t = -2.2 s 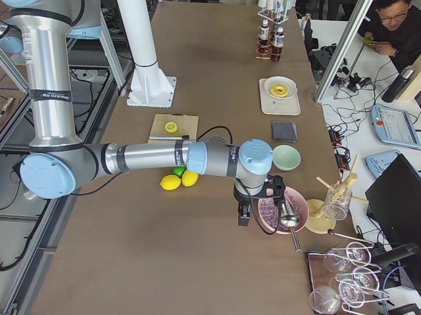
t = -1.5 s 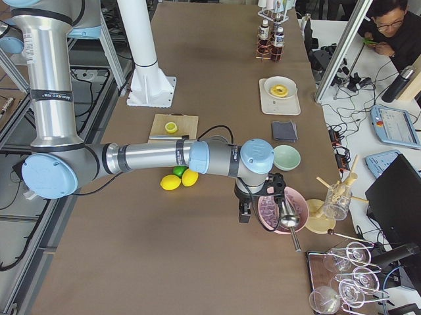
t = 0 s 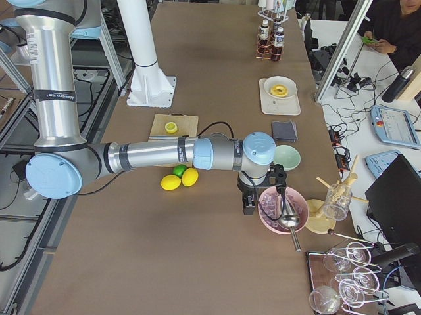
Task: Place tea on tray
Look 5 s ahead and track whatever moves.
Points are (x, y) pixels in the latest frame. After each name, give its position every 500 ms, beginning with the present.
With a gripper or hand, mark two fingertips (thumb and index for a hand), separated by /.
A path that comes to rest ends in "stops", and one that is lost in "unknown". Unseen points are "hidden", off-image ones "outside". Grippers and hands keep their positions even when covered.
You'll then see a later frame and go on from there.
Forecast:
human hand on the right: (377, 41)/(372, 43) (377, 41)/(372, 43) (377, 41)/(372, 43) (377, 41)/(372, 43) (377, 41)/(373, 43) (377, 41)/(373, 43) (378, 41)/(373, 43) (378, 41)/(373, 43) (378, 40)/(373, 43) (378, 40)/(373, 43) (388, 43)/(382, 47)
robot's left gripper: outside outside outside outside outside outside outside outside outside outside/(257, 3) (260, 8)/(260, 13)
robot's right gripper: (244, 188)/(246, 211) (245, 187)/(247, 210) (244, 187)/(246, 210) (244, 188)/(245, 211) (242, 189)/(243, 212) (241, 190)/(242, 213) (241, 188)/(242, 211) (238, 190)/(239, 213) (236, 193)/(236, 216) stops

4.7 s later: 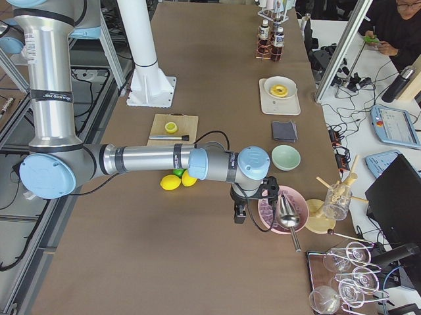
dark tea bottle with white cap: (263, 37) (263, 37) (263, 37) (263, 37) (263, 37) (263, 37) (264, 34) (265, 25) (265, 19) (257, 25) (248, 35)
human hand on the right: (380, 42)/(376, 44) (395, 44)/(387, 49) (396, 30)/(384, 34) (378, 37)/(370, 41) (361, 46)/(357, 50) (360, 47)/(355, 52) (359, 48)/(353, 53) (359, 48)/(354, 53) (360, 47)/(355, 52) (369, 43)/(364, 47) (375, 40)/(370, 43)
robot's left gripper: (259, 3)/(259, 8) (261, 10)/(261, 16) (264, 16)/(264, 22) (264, 19)/(263, 25) (265, 20)/(264, 26) (265, 21)/(264, 26) (266, 23)/(265, 26) (269, 18)/(269, 20) (269, 1)/(269, 3) outside (252, 20)/(252, 22)

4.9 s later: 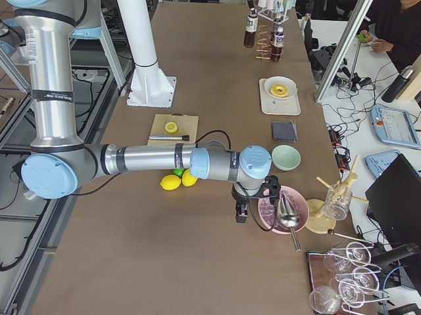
dark tea bottle with white cap: (251, 29) (241, 51) (233, 67) (230, 73) (226, 79) stops
robot's left gripper: (254, 11)/(254, 14) (245, 37)/(245, 40) (233, 54)/(232, 57) (228, 64)/(227, 67) (228, 66)/(227, 69) (229, 60)/(227, 68) (235, 51)/(233, 59) (243, 41)/(243, 48) (251, 33)/(251, 40) (250, 20)/(250, 27) (249, 1)/(248, 8)
robot's right gripper: (238, 194)/(238, 217) (238, 194)/(238, 217) (239, 193)/(239, 216) (239, 192)/(240, 215) (239, 192)/(240, 215) (240, 191)/(241, 215) (242, 190)/(244, 213) (248, 184)/(249, 207) (255, 174)/(256, 195) (255, 162)/(257, 182) (256, 133)/(255, 151)

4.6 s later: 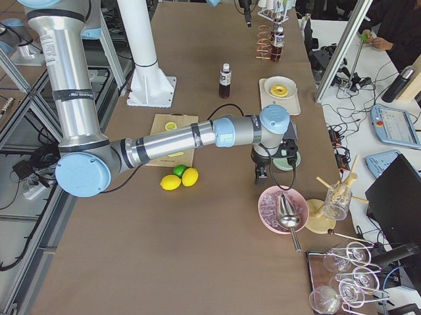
dark tea bottle with white cap: (225, 81) (225, 81) (225, 81) (225, 81) (225, 81) (225, 81) (225, 81) (225, 81) (225, 81) (226, 81) (237, 79)
human hand on the right: (374, 38)/(368, 41) outside outside outside outside outside (389, 56)/(384, 54) (389, 56)/(384, 53) (389, 56)/(384, 53) outside outside
robot's left gripper: (250, 17)/(249, 24) outside/(248, 5) outside outside stops
robot's right gripper: (255, 158)/(256, 179) (255, 125)/(254, 142) (241, 84)/(241, 97) (228, 64)/(226, 76) (223, 56)/(221, 67) (225, 59)/(224, 68) (226, 63)/(226, 70) (228, 64)/(227, 71) (228, 65)/(227, 71) (228, 66)/(228, 69) (239, 58)/(239, 62)

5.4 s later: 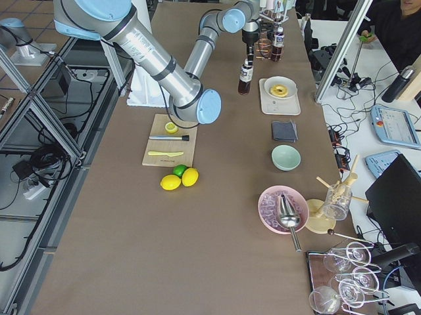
dark tea bottle with white cap: (245, 77) (276, 91) (282, 94) stops
robot's right gripper: (259, 67)/(259, 70) (282, 77)/(283, 81) (288, 80)/(289, 83) (286, 80)/(287, 84) (287, 79)/(288, 83) (287, 71)/(290, 83) (272, 73)/(274, 85) (255, 112)/(257, 124) (248, 176)/(252, 194) (248, 203)/(251, 226) (251, 201)/(253, 225)

